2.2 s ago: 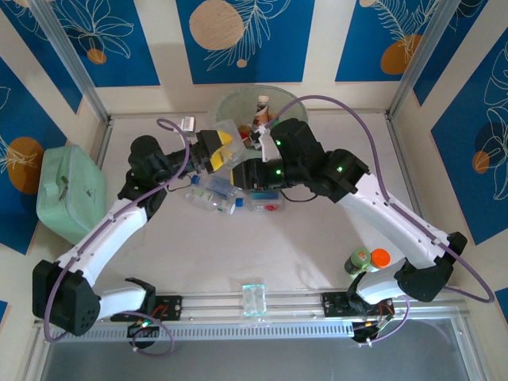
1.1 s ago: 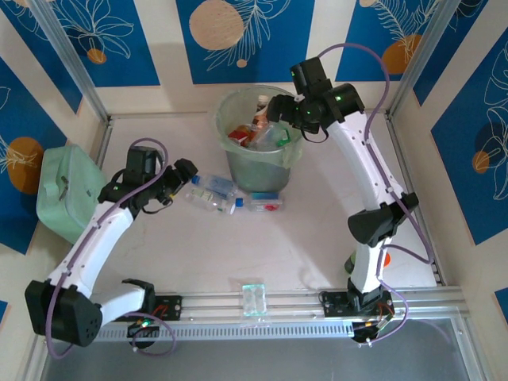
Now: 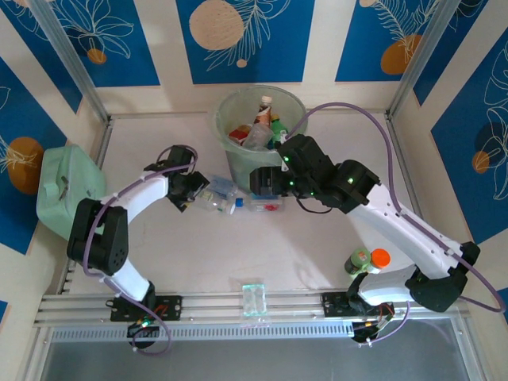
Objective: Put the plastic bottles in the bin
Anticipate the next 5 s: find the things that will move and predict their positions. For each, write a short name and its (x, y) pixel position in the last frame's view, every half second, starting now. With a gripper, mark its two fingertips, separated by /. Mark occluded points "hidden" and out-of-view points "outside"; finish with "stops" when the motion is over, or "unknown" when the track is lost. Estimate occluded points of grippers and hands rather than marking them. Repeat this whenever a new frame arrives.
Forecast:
clear bottle with white cap: (210, 200) (210, 200) (209, 206) (208, 206) (206, 211) (205, 212) (209, 204) (213, 186) (216, 179) (229, 148) (244, 110)
robot's left gripper: (189, 203)/(204, 188) (192, 203)/(206, 189) (189, 207)/(204, 195) (187, 209)/(205, 195) (184, 210)/(204, 195) (188, 211)/(202, 201) (190, 204)/(203, 195) (202, 167)/(213, 160) (209, 162)/(218, 156) (183, 148)/(202, 135) (171, 175)/(189, 157)
robot's right gripper: (256, 180)/(283, 178) (253, 183)/(280, 180) (250, 183)/(278, 180) (246, 184)/(274, 180) (242, 185)/(270, 181) (242, 186)/(269, 181) (239, 186)/(265, 182) (216, 196)/(241, 191) (217, 192)/(231, 189) (222, 160)/(234, 160) (238, 125)/(251, 127)

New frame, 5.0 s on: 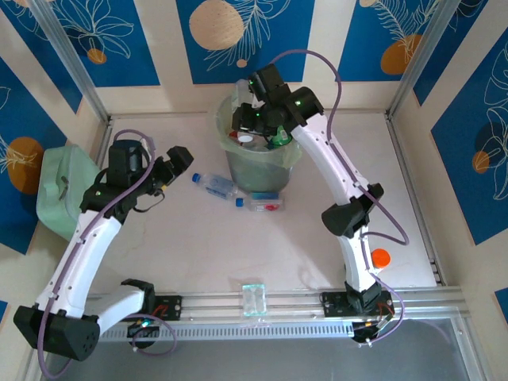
clear bottle with white cap: (244, 110) (246, 125) stops
blue-capped bottle with pale blue label: (215, 186) (215, 186) (215, 186) (215, 186) (215, 186) (213, 193) (204, 186) (211, 185) (221, 187) (248, 143) (270, 115)
robot's left gripper: (171, 175)/(189, 157) (177, 190)/(195, 170) (185, 189)/(199, 172) (187, 184)/(200, 170) (193, 185)/(202, 174) (194, 184)/(199, 179) (186, 165)/(192, 161) (200, 161)/(204, 158) (205, 155)/(208, 152) (186, 155)/(200, 145) (178, 161)/(195, 149)
robot's right gripper: (238, 125)/(250, 127) (234, 121)/(257, 125) (235, 155)/(261, 152) (235, 177)/(260, 174) (233, 179)/(258, 176) (234, 178)/(259, 175) (220, 187)/(247, 182) (209, 190)/(238, 182) (208, 189)/(226, 185) (230, 157)/(247, 157) (263, 103)/(282, 109)

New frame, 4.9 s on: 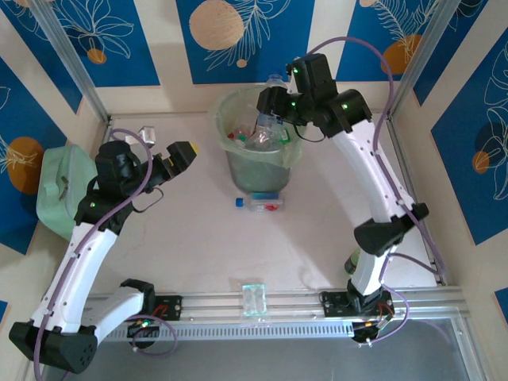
blue-capped bottle with pale blue label: (271, 109) (277, 123) (283, 125) stops
robot's left gripper: (179, 160)/(195, 148) (178, 170)/(194, 157) (184, 188)/(196, 175) (209, 215)/(217, 202) (223, 217)/(229, 205) (235, 212)/(240, 199) (240, 208)/(243, 198) (239, 207)/(242, 201) (233, 185)/(237, 184) (235, 167)/(237, 167) (237, 165)/(239, 164)
robot's right gripper: (263, 104)/(280, 109) (267, 111)/(292, 118) (255, 167)/(283, 164) (269, 204)/(295, 205) (282, 200)/(302, 212) (281, 201)/(300, 212) (280, 202)/(299, 213) (282, 200)/(302, 210) (263, 181)/(287, 182) (246, 196)/(270, 190) (247, 196)/(259, 192)

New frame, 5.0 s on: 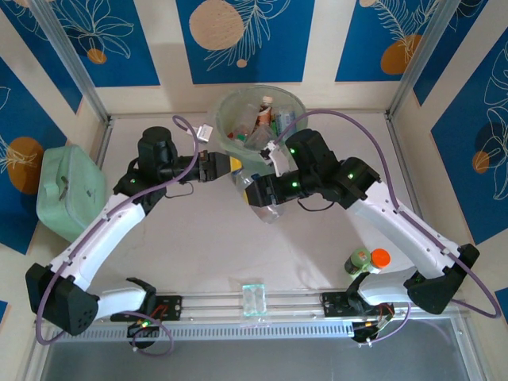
blue-capped bottle with red and blue label: (257, 194) (275, 138) (271, 114) (260, 120) (251, 125) stops
robot's left gripper: (237, 165)/(239, 164) (184, 148)/(201, 139) (172, 174)/(194, 163) (172, 174)/(194, 164) (170, 174)/(192, 164) (141, 178)/(171, 168) (133, 199)/(162, 194) (131, 187)/(159, 182) (143, 184)/(171, 182) (150, 180)/(177, 181) (154, 180)/(180, 182)
robot's right gripper: (247, 196)/(259, 192) (263, 139)/(277, 140) (266, 104)/(280, 109) (267, 111)/(296, 115) (266, 110)/(293, 113) (299, 153)/(332, 156) (342, 201)/(372, 209) (342, 186)/(370, 193) (327, 176)/(353, 178) stops

